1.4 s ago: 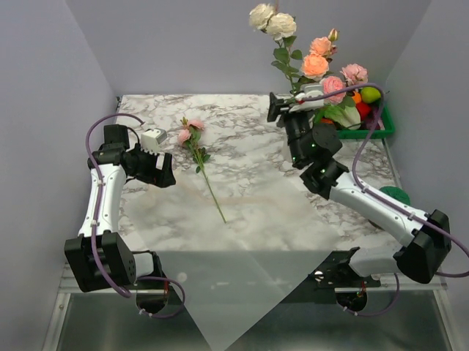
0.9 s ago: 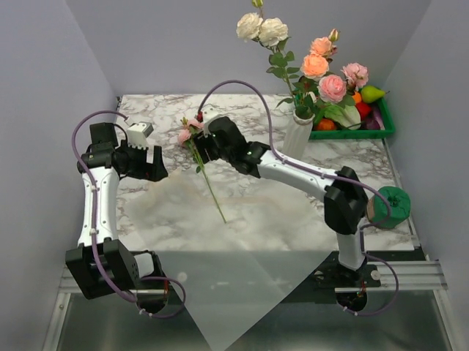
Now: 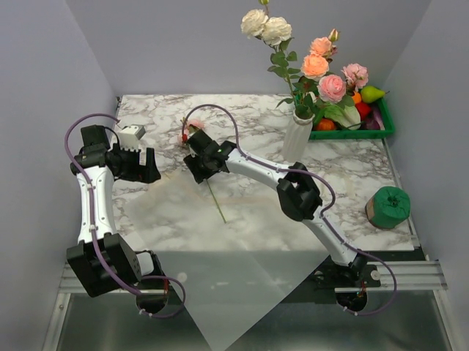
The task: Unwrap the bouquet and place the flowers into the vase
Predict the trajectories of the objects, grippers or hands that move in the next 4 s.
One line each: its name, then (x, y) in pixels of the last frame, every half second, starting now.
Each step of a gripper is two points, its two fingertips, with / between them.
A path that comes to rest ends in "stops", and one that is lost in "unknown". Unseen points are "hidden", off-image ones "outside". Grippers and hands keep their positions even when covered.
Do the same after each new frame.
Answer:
pink rose stem: (197, 155) (193, 155) (205, 113) (260, 41) (317, 27) (317, 33) (311, 48) (306, 83) (305, 90)
robot's left gripper: (138, 172)/(160, 176) (140, 179)/(161, 183) (142, 175)/(162, 180) (144, 174)/(164, 179) (145, 174)/(164, 180) (145, 172)/(163, 178) (145, 172)/(163, 178) (144, 173)/(164, 179) (147, 183)/(167, 187)
robot's right gripper: (196, 181)/(206, 174) (199, 180)/(202, 179) (200, 146)/(200, 146) (276, 52)/(276, 52) (314, 47)/(314, 47) (309, 57)/(309, 57) (301, 83)/(304, 83) (292, 106)/(315, 106) (275, 166)/(299, 163)

